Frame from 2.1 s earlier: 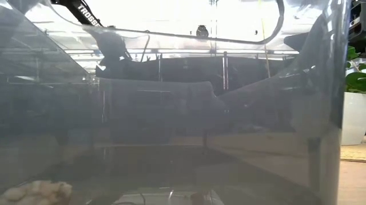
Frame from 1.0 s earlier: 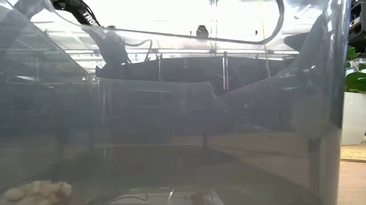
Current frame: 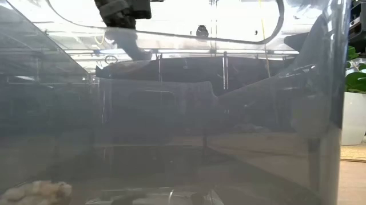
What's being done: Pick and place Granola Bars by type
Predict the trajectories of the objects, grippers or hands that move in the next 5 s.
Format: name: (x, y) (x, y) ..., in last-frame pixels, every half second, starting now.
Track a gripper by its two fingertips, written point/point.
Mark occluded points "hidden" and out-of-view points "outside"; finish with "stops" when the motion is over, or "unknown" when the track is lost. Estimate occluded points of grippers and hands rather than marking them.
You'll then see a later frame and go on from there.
left gripper: (138, 60)/(142, 58) (136, 70)/(140, 69) (133, 81)/(138, 80) (131, 92)/(136, 91) (118, 109)/(132, 108) (110, 115)/(126, 114) (111, 118)/(124, 117) (115, 122)/(124, 121) (118, 124)/(123, 123) (123, 105)/(127, 105) (133, 65)/(136, 64)

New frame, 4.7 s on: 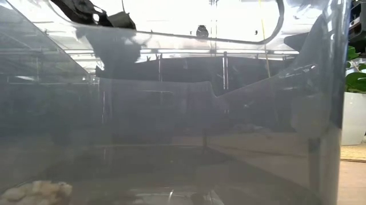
blue wrapped granola bar: hidden (140, 48) (135, 32) (131, 18) (126, 15) (125, 15) (118, 14) (111, 22) (105, 55) hidden hidden
left gripper: (126, 95)/(130, 93) (137, 46)/(140, 44) (133, 33)/(136, 32) (128, 22)/(132, 21) (125, 18)/(129, 16) (123, 17)/(127, 15) (116, 14)/(120, 12) (109, 20)/(113, 18) (106, 58)/(110, 56) (108, 73)/(113, 71) (110, 87)/(117, 86)

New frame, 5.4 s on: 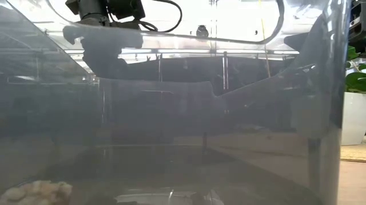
left gripper: (112, 99)/(119, 97) (111, 97)/(123, 95) (109, 95)/(126, 93) (120, 58)/(137, 54) (96, 58)/(118, 44) (90, 59)/(106, 48) (91, 58)/(96, 53) (90, 58)/(93, 54) stops
right gripper: (284, 39)/(285, 43) (284, 39)/(285, 43) (284, 39)/(285, 43) (284, 39)/(285, 43) (284, 39)/(285, 43) (284, 38)/(285, 43) (284, 38)/(285, 43) (286, 27)/(287, 32) (287, 25)/(288, 30) (275, 41)/(280, 46) (260, 62)/(270, 65)

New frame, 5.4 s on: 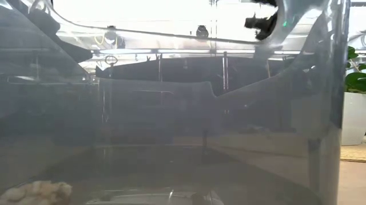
right gripper: (248, 78)/(262, 81) (244, 103)/(258, 105) (241, 122)/(253, 123) (240, 118)/(245, 118) (240, 112)/(244, 113) (234, 88)/(238, 89) (222, 66)/(226, 68) (210, 45)/(214, 47) (198, 23)/(202, 27) (200, 21)/(204, 25) (200, 26)/(203, 29)

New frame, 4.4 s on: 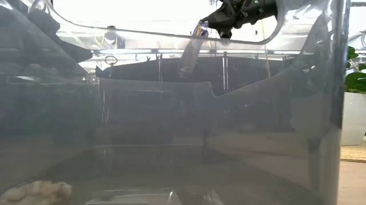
purple wrapped granola bar: (192, 49) (192, 50) (192, 64) hidden hidden hidden hidden hidden hidden hidden hidden
right gripper: (200, 21)/(204, 24) (200, 22)/(204, 25) (197, 41)/(201, 44) (199, 80)/(203, 82) (198, 96)/(206, 98) (199, 88)/(213, 90) (223, 92)/(238, 94) (237, 107)/(251, 109) (237, 116)/(251, 117) (237, 120)/(249, 121) (237, 123)/(246, 124)

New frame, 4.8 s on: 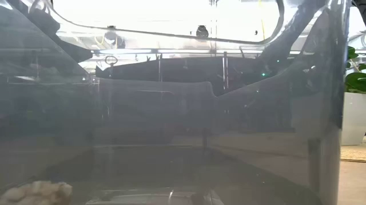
blue and tan granola bar: hidden hidden hidden hidden hidden (232, 54) (239, 22) (242, 16) (228, 30) (208, 54) (198, 88)
right gripper: (237, 124)/(246, 125) (238, 123)/(245, 124) (240, 122)/(243, 124) (240, 107)/(244, 109) (237, 88)/(241, 89) (235, 52)/(239, 53) (242, 19)/(246, 21) (245, 12)/(249, 14) (229, 27)/(234, 30) (208, 53)/(212, 55) (199, 89)/(204, 91)

